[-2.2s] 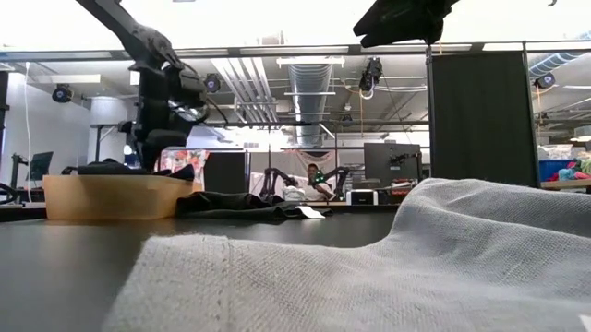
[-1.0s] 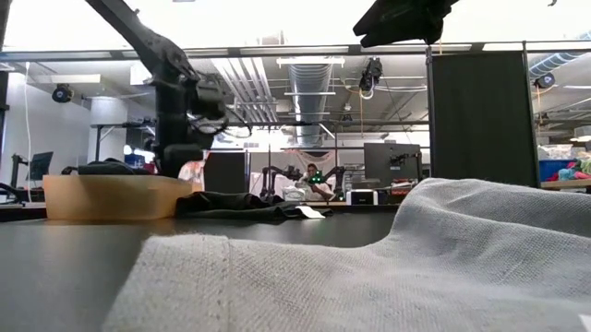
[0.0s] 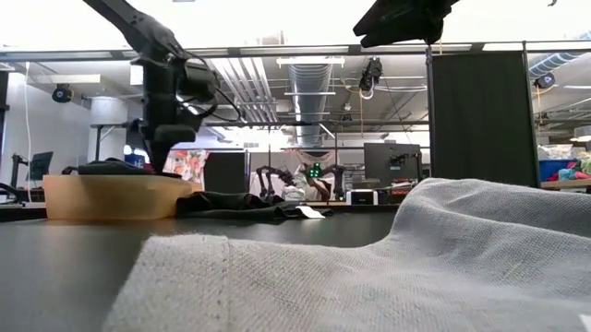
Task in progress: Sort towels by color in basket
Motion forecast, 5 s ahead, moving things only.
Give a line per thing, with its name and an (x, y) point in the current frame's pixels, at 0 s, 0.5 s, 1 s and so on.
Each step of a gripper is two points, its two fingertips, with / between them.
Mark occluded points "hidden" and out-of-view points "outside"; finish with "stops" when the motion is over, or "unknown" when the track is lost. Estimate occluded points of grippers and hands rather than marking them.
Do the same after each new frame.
left gripper: (160, 174)/(157, 173) (123, 150)/(120, 149) (116, 160)/(113, 159) (117, 180)/(114, 179) (122, 187)/(118, 186) (125, 174)/(121, 173) (149, 145)/(146, 144) (183, 121)/(180, 120) (206, 77)/(203, 78) (203, 87)/(200, 88) (211, 92)/(208, 93)
right gripper: (362, 45)/(355, 33) (362, 45)/(355, 33) (362, 45)/(355, 33) (362, 45)/(355, 33) (362, 45)/(354, 33) (361, 44)/(354, 33) (361, 44)/(354, 33) (364, 50)/(362, 33) (397, 50)/(393, 45) (392, 115)/(388, 111) (436, 141)/(404, 165)

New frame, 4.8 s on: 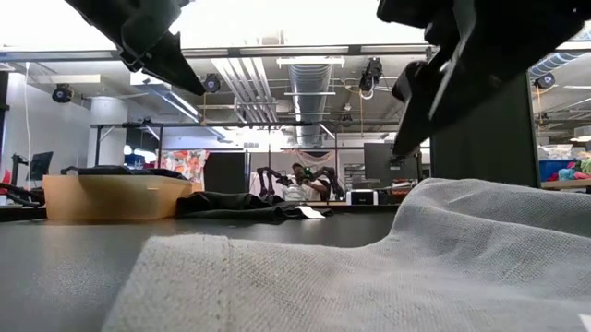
light gray towel: (397, 266) (400, 264) (404, 260) (416, 188) (422, 153) (415, 142) (410, 137) (415, 124) (393, 94) (357, 85) (344, 90)
left gripper: (204, 94)/(201, 95) (221, 89)/(217, 90) (235, 91)/(232, 93) (255, 43)/(252, 48) (281, 15)/(278, 20) (310, 6)/(301, 22) (329, 5)/(320, 20) (336, 6)/(332, 12) outside outside outside
right gripper: (430, 122)/(394, 157) (444, 170)/(419, 177) (450, 208)/(442, 201) (396, 86)/(392, 80) (366, 18)/(362, 14) outside outside outside outside outside outside

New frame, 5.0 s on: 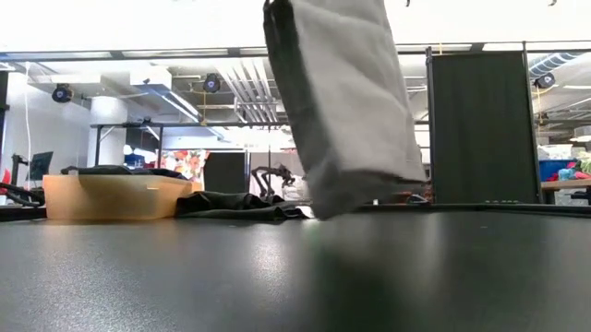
light gray towel: (344, 90) (347, 96) (351, 86) (355, 76) (358, 66) (348, 63) (353, 26) (326, 7) (340, 6) (340, 17) (331, 10)

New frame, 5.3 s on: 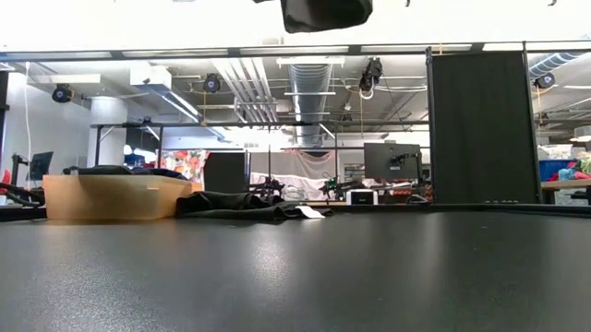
light gray towel: (326, 6) (351, 12) (432, 17) (545, 17) hidden hidden hidden hidden hidden hidden hidden

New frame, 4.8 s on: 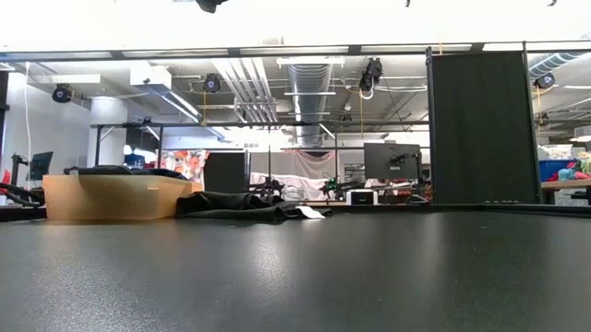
left gripper: outside outside outside outside outside (252, 0)/(249, 1) (257, 0)/(255, 1) (259, 0)/(257, 1) (261, 0)/(258, 1) (267, 10)/(264, 14) (272, 40)/(267, 49)

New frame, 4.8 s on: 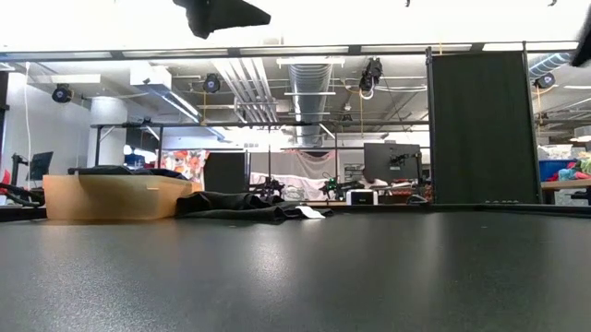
black towel with white tag: (248, 207) (248, 207) (248, 207) (248, 207) (248, 207) (248, 207) (249, 207) (268, 185) (287, 144) (289, 113) (301, 105)
left gripper: (271, 18)/(268, 23) (275, 73)/(266, 89) (276, 143)/(268, 147) (274, 198)/(266, 194) (273, 219)/(262, 212) (275, 221)/(267, 214) (278, 220)/(273, 217) (283, 152)/(279, 151) outside outside outside
right gripper: (576, 66)/(571, 63) (478, 63)/(472, 58) (467, 50)/(461, 45) (461, 42)/(455, 38) (461, 42)/(455, 38) (459, 42)/(454, 37) (458, 41)/(452, 37) (454, 39)/(449, 34) (444, 31)/(439, 26) (429, 17)/(422, 11) (398, 9)/(391, 4)

